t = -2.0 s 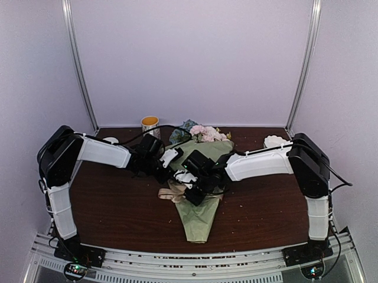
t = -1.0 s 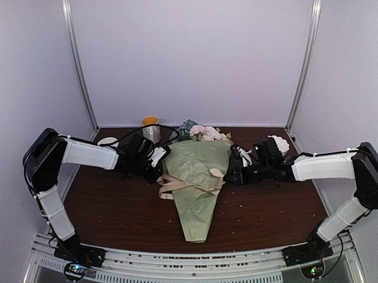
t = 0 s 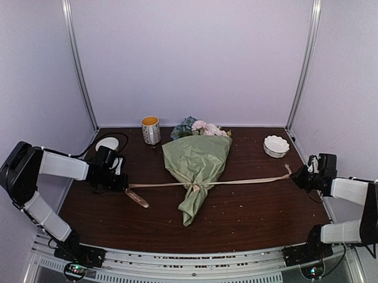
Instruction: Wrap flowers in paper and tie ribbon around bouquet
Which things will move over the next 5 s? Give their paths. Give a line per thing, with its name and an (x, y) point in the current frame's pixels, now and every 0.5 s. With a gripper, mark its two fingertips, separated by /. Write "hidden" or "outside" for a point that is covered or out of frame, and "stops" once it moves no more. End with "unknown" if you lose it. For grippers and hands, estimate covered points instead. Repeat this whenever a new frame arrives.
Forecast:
beige satin ribbon: (201, 186) (204, 187) (204, 187) (206, 183) (205, 173) (205, 171) (208, 178) (209, 178) (204, 176) (203, 175) (207, 178)
robot's left gripper: (126, 186)/(126, 186) (127, 186)/(127, 186) (127, 187)/(127, 187) (138, 166)/(138, 166) (141, 140)/(141, 140) (132, 154)/(132, 154) (136, 165)/(136, 165) (159, 146)/(159, 146) (165, 139)/(165, 139) (163, 135)/(163, 135) (158, 129)/(158, 129)
robot's right gripper: (291, 175)/(292, 176) (299, 188)/(299, 188) (299, 190)/(299, 190) (292, 167)/(293, 167) (267, 121)/(267, 121) (291, 130)/(292, 130) (296, 152)/(296, 153) (278, 167)/(295, 174) (204, 152)/(216, 136) (172, 175)/(176, 167) (171, 168)/(171, 167)

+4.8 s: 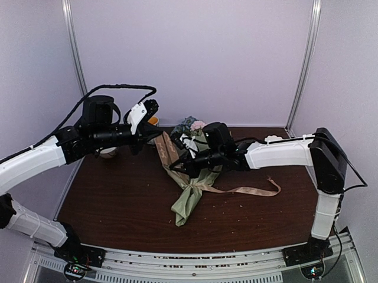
beige satin ribbon: (203, 174) (214, 185) (216, 188) (217, 188) (217, 187) (217, 187) (217, 187) (218, 187) (219, 187) (218, 187) (217, 185)
robot's left gripper: (161, 131)/(161, 131) (154, 152)/(159, 156) (160, 166)/(168, 176) (180, 171)/(184, 182) (180, 178)/(183, 190) (184, 174)/(186, 181) (186, 180)/(186, 180) (185, 183)/(185, 183) (183, 184)/(183, 184) stops
robot's right gripper: (170, 168)/(171, 167) (176, 177)/(176, 177) (177, 180)/(177, 180) (177, 174)/(177, 174) (177, 174)/(178, 174) (177, 173)/(177, 173) (179, 176)/(186, 171) (251, 156)/(274, 151) (271, 175)/(289, 176) (273, 187)/(285, 188) (277, 187)/(284, 188)

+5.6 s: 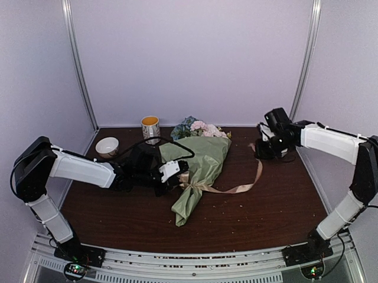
beige satin ribbon: (216, 182) (192, 174) (182, 180) (181, 182) (181, 182) (181, 182) (181, 182) (180, 182) (179, 183) (177, 182) (173, 179)
robot's left gripper: (181, 182)/(181, 182) (181, 185)/(181, 185) (183, 185)/(183, 185) (183, 186)/(183, 186) (183, 186)/(183, 186) (183, 186)/(183, 186) (183, 186)/(183, 186) (179, 182)/(182, 191) (171, 190)/(173, 195) (164, 195)/(167, 195) (165, 181)/(167, 185)
robot's right gripper: (254, 155)/(255, 155) (151, 137)/(157, 135) (177, 121)/(200, 113) (202, 146)/(213, 133) (187, 201)/(188, 180) (183, 194)/(182, 179) (185, 185)/(185, 184) stops

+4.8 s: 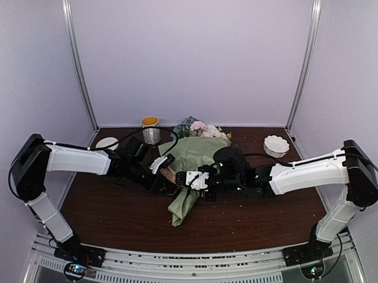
beige satin ribbon: (177, 182) (170, 176) (169, 180) (169, 183) (167, 182) (166, 182) (176, 177) (189, 186) (198, 194) (202, 199) (202, 198)
robot's left gripper: (170, 190)/(173, 192) (168, 167)/(168, 168) (173, 165)/(175, 167) (156, 170)/(161, 174) (137, 168)/(148, 172) (145, 173)/(145, 173) (166, 170)/(166, 170) (210, 191)/(210, 191) (225, 196)/(225, 207) (188, 163)/(193, 178) (167, 169)/(177, 180)
robot's right gripper: (185, 185)/(185, 184) (186, 184)/(186, 184) (187, 180)/(187, 180) (185, 171)/(185, 171) (184, 172)/(185, 171) (184, 172)/(185, 172) (188, 163)/(188, 163) (188, 159)/(188, 158) (187, 161)/(188, 161) stops

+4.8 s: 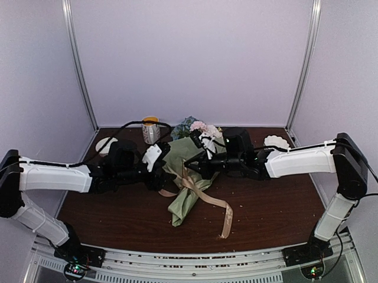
robot's left gripper: (165, 163)/(176, 176) (178, 171)/(186, 182) (187, 176)/(191, 186) (185, 179)/(188, 189) (185, 180)/(187, 185) (184, 181)/(184, 181) stops
robot's right gripper: (185, 164)/(186, 163) (186, 162)/(186, 162) (185, 165)/(185, 165) (183, 168)/(184, 168) (183, 169)/(183, 168) (182, 170)/(183, 168) (189, 167)/(196, 158) (195, 177)/(204, 168) (201, 195)/(210, 190) (202, 195)/(204, 194) (198, 184)/(198, 183)

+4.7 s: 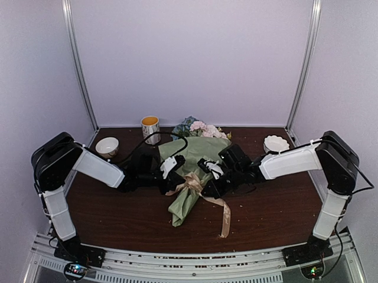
robot's left gripper: (184, 181)/(184, 181) (184, 181)/(184, 181) (183, 179)/(186, 186) (184, 175)/(186, 180) (185, 175)/(188, 181) (186, 182)/(186, 182) (185, 179)/(185, 179) (186, 179)/(186, 179) (185, 180)/(186, 182) (174, 164)/(180, 170) (153, 163)/(163, 164)
robot's right gripper: (203, 193)/(203, 193) (190, 176)/(191, 176) (182, 170)/(182, 170) (180, 170)/(181, 170) (180, 170)/(181, 170) (180, 168)/(187, 163) (192, 170)/(196, 168) (186, 176)/(188, 174) (189, 181)/(189, 181) (191, 185)/(191, 185) (191, 185)/(191, 185)

